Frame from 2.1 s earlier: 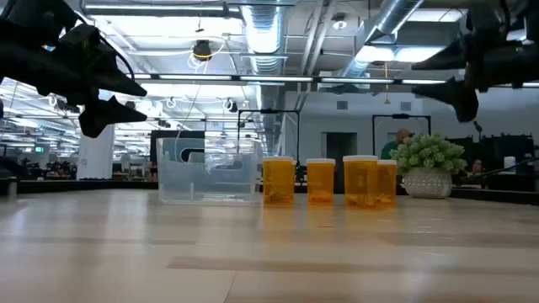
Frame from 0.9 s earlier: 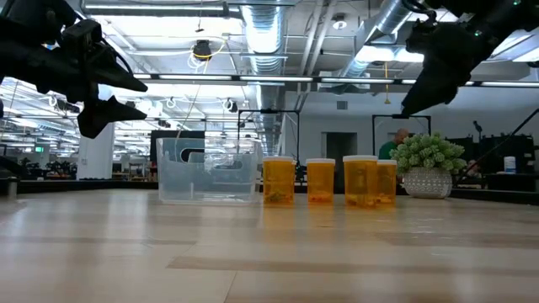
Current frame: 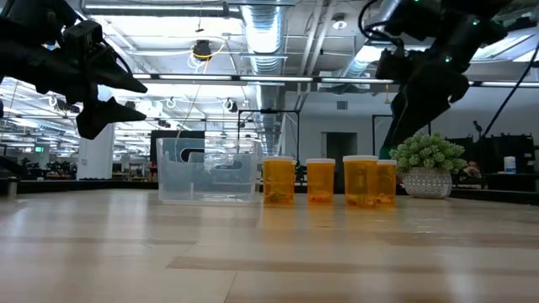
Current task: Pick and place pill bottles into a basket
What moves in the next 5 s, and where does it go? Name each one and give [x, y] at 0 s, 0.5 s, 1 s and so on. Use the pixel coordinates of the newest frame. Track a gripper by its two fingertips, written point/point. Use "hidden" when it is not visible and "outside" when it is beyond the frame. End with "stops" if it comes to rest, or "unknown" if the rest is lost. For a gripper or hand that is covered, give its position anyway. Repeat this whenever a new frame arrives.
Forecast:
robot's right gripper: [394, 145]/[386, 148] [393, 166]/[379, 162] [394, 181]/[380, 173] [388, 180]/[377, 173] [387, 179]/[378, 173] [387, 179]/[378, 173] [387, 179]/[378, 173] [377, 160]/[368, 156] [384, 161]/[372, 159] [381, 169]/[370, 166] [391, 195]/[377, 189]

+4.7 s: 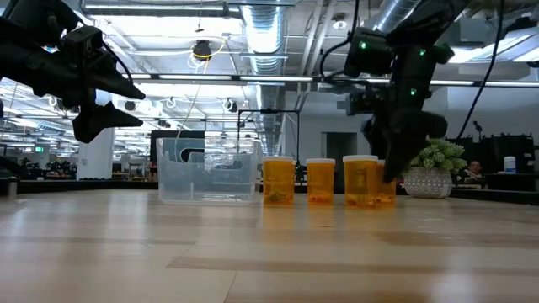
orange pill bottle with white cap: [383, 183] [383, 183] [383, 183] [383, 183] [385, 178] [370, 160] [344, 135] [318, 111] [277, 108] [246, 103] [232, 117]
robot's right gripper: [387, 185]/[374, 180] [383, 189]/[370, 183] [383, 188]/[370, 183] [381, 187]/[372, 183] [391, 188]/[381, 184] [372, 157]/[362, 156] [344, 115]/[336, 116] [315, 106]/[308, 107] [262, 94]/[255, 96] [240, 91]/[233, 94] [227, 109]/[222, 110]

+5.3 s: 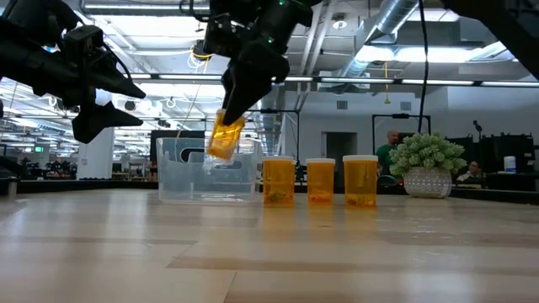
orange pill bottle with white cap: [226, 135] [237, 157] [241, 165] [240, 176] stops
robot's left gripper: [141, 122]/[143, 98] [141, 122]/[143, 98] [141, 122]/[143, 98] [141, 122]/[143, 98] [141, 123]/[143, 98] [141, 123]/[143, 98] [143, 119]/[142, 99] [149, 99]/[139, 81] [147, 95]/[136, 73] [134, 91]/[118, 70] [135, 85]/[117, 66]
robot's right gripper: [226, 124]/[221, 125] [233, 145]/[226, 145] [237, 145]/[228, 146] [237, 145]/[228, 146] [232, 126]/[224, 129] [238, 70]/[234, 72] [305, 38]/[304, 46] outside [366, 22]/[362, 37] [398, 79]/[395, 92] [379, 99]/[379, 111]

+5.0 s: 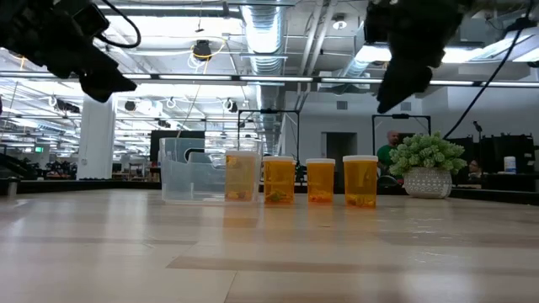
robot's right gripper: [380, 102]/[380, 114] [378, 132]/[377, 139] [369, 132]/[369, 138] [367, 153]/[364, 157] [365, 153]/[362, 156] [352, 140]/[350, 144] [352, 143]/[351, 147] [356, 138]/[354, 144] [357, 139]/[353, 144] [365, 143]/[355, 145] [375, 146]/[358, 146]

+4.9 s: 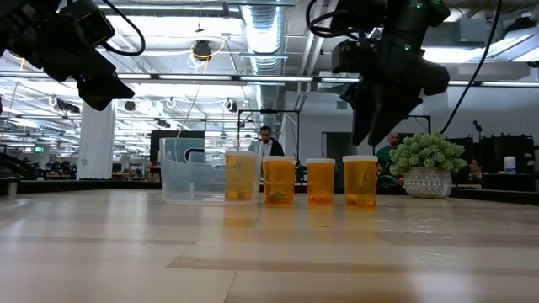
robot's right gripper: [371, 145]/[356, 145] [418, 155]/[396, 155] [441, 195]/[424, 194] [432, 222]/[425, 216] [417, 212]/[412, 208] [403, 203]/[400, 202] [390, 190]/[384, 190] [382, 189]/[377, 189] [377, 181]/[370, 182] [362, 183]/[356, 183] [346, 196]/[341, 194]

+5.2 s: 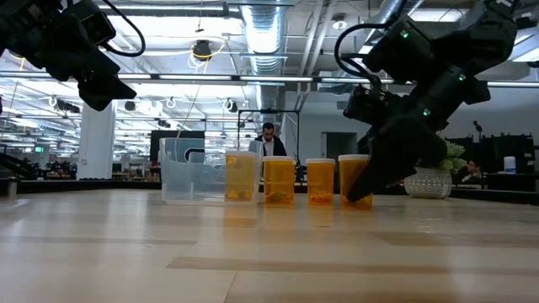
orange pill bottle with white cap: [356, 182] [355, 176] [347, 159] [322, 111] [290, 61] [267, 59] [216, 81] [198, 114] [199, 140] [202, 146] [203, 161]
robot's right gripper: [351, 200]/[345, 197] [353, 202]/[349, 200] [347, 179]/[343, 180] [317, 128]/[317, 133] [278, 65]/[281, 72] [251, 63]/[255, 70] [203, 90]/[208, 97] [189, 126]/[193, 130] [189, 153]/[193, 155] [193, 159]/[197, 160] [194, 159]/[197, 160]

